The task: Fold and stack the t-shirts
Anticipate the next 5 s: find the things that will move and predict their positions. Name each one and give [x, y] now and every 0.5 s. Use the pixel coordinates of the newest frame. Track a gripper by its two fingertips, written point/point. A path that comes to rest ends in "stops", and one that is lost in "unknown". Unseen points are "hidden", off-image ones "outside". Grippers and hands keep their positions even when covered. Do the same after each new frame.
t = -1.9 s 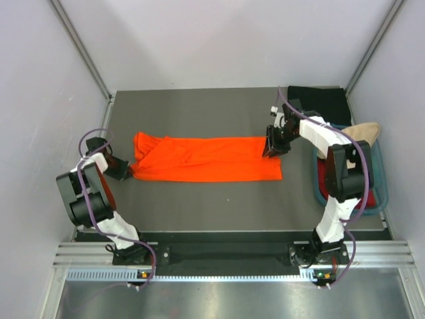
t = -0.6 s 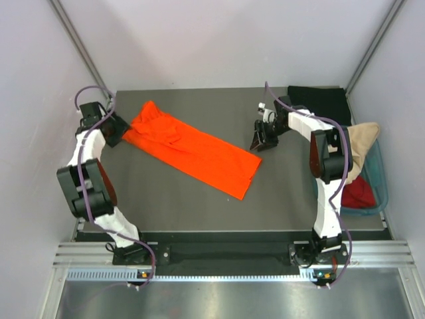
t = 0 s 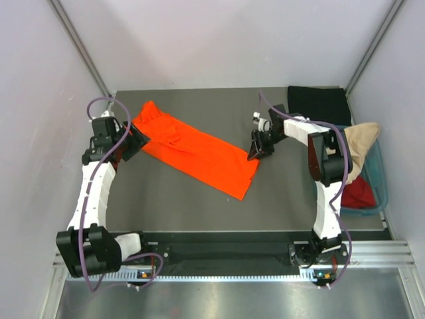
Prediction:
orange t-shirt: [191, 150] [197, 162] [202, 174] [205, 175] [205, 175] [205, 175] [205, 175] [207, 174] [211, 168] [213, 164] [213, 164]
robot's left gripper: [138, 149]/[149, 139] [146, 165]/[158, 156] [143, 163]/[158, 151] [138, 151]/[148, 138] [142, 142]/[149, 132] [147, 145]/[153, 136] [146, 139]/[152, 129] [153, 128]/[155, 124] [169, 110]/[169, 110] [178, 101]/[183, 89] [160, 124]/[173, 111]
robot's right gripper: [248, 160]/[252, 161] [257, 191]/[257, 191] [244, 205]/[250, 205] [211, 141]/[228, 137] [204, 125]/[216, 128] [199, 122]/[207, 125] [191, 129]/[195, 131] [195, 131]/[195, 131] [215, 124]/[215, 124] [223, 117]/[226, 119] [234, 113]/[250, 118]

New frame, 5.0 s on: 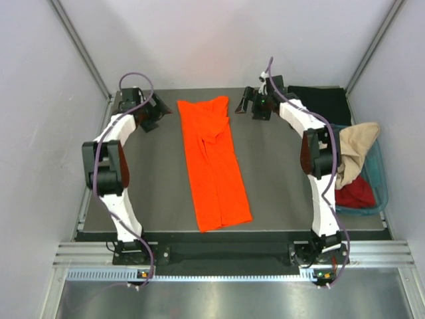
orange t-shirt: [213, 164] [213, 164] [213, 164] [213, 164] [213, 164] [213, 164] [213, 164] [211, 157] [209, 146] [209, 140] [209, 139]
robot's left gripper: [159, 125]/[172, 112] [176, 164]/[187, 155] [184, 213]/[194, 207] [194, 227]/[201, 223] [199, 228]/[204, 224] [200, 229]/[204, 225] [201, 228]/[202, 228] [199, 219]/[199, 219] [189, 181]/[189, 181] [192, 152]/[192, 152] [187, 146]/[187, 146]
robot's right gripper: [236, 113]/[252, 118] [240, 136]/[262, 132] [250, 197]/[268, 198] [248, 202]/[257, 203] [249, 209]/[258, 210] [246, 212]/[255, 213] [244, 215]/[249, 216] [244, 208]/[244, 208] [229, 173]/[229, 173] [225, 148]/[225, 148] [222, 141]/[222, 141]

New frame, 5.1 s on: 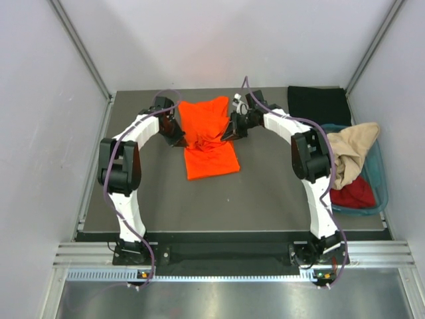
robot's left gripper: [187, 145]/[187, 145] [188, 143]/[188, 143] [186, 144]/[187, 143] [177, 144]/[185, 138] [205, 164]/[207, 163] [202, 171]/[203, 171] [201, 159]/[203, 158] [202, 154]/[203, 153] [202, 149]/[204, 147] [193, 139]/[194, 138] [193, 138]/[194, 137]
robot's right gripper: [222, 140]/[222, 140] [223, 138]/[223, 138] [223, 140]/[223, 140] [233, 138]/[242, 141] [216, 166]/[216, 166] [233, 177]/[234, 177] [222, 157]/[222, 157] [212, 147]/[212, 147] [219, 133]/[219, 133] [221, 132]/[221, 132] [213, 129]/[213, 130]

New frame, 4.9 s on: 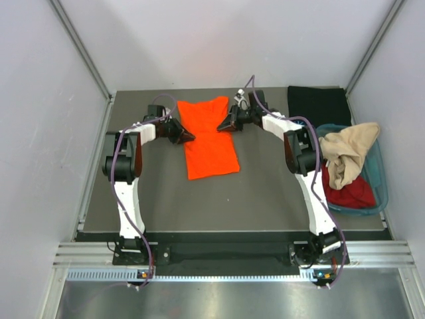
robot's left gripper: [193, 138]/[194, 137] [193, 138]/[194, 137] [192, 138]/[194, 136] [184, 132]/[191, 125] [178, 173]/[190, 163] [182, 188]/[191, 176] [187, 185]/[193, 175] [191, 178]/[192, 176] [191, 177]/[191, 177] [191, 177]/[191, 177] [189, 184]/[189, 184]
robot's right gripper: [216, 130]/[216, 130] [200, 135]/[200, 135] [211, 127]/[211, 127] [225, 120]/[232, 124] [240, 146]/[249, 151] [240, 169]/[246, 172] [237, 164]/[243, 167] [237, 164]/[243, 168] [234, 166]/[240, 171] [235, 169]/[236, 169] [237, 180]/[237, 180]

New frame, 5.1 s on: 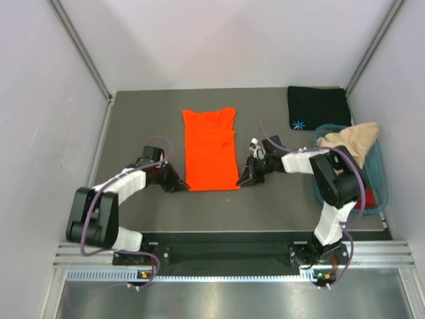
orange t-shirt: [211, 150] [213, 179] [213, 171] [213, 166] [213, 164] [213, 162] [213, 160] [213, 158] stops
robot's left gripper: [188, 187]/[188, 187] [184, 212]/[184, 212] [181, 193]/[181, 193] [190, 155]/[190, 155] [194, 142]/[194, 142] [195, 140]/[195, 140] [196, 137]/[196, 137] [191, 137]/[195, 135] [191, 140]/[194, 138] [200, 159]/[200, 159] [196, 165]/[196, 165]
robot's right gripper: [237, 185]/[237, 185] [238, 215]/[238, 215] [234, 199]/[234, 199] [233, 158]/[233, 158] [236, 151]/[236, 151] [235, 148]/[235, 148] [236, 146]/[237, 146] [235, 139]/[239, 142] [237, 140]/[244, 143] [224, 150]/[224, 150] [225, 142]/[227, 144]

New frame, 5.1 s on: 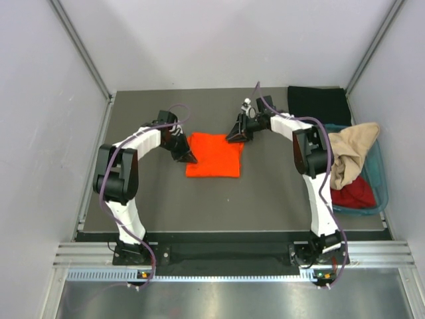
orange t-shirt: [214, 155] [214, 156] [214, 156] [214, 157] [214, 157] [214, 157] [214, 157] [212, 157] [217, 154] [238, 141] [266, 123]
robot's left gripper: [197, 161]/[197, 161] [198, 170]/[198, 170] [195, 168]/[195, 168] [197, 174]/[197, 174] [190, 153]/[195, 149] [188, 152]/[194, 148] [185, 155]/[191, 151] [180, 156]/[187, 151] [176, 158]/[182, 154] [181, 183]/[188, 179] [178, 185]/[185, 182]
robot's right gripper: [225, 140]/[227, 142] [214, 173]/[216, 174] [221, 169]/[223, 170] [227, 175]/[229, 176] [240, 147]/[249, 150] [238, 136]/[250, 140] [234, 140]/[245, 144] [228, 147]/[229, 147] [235, 142]/[235, 142] [255, 121]/[256, 121] [289, 101]/[289, 101]

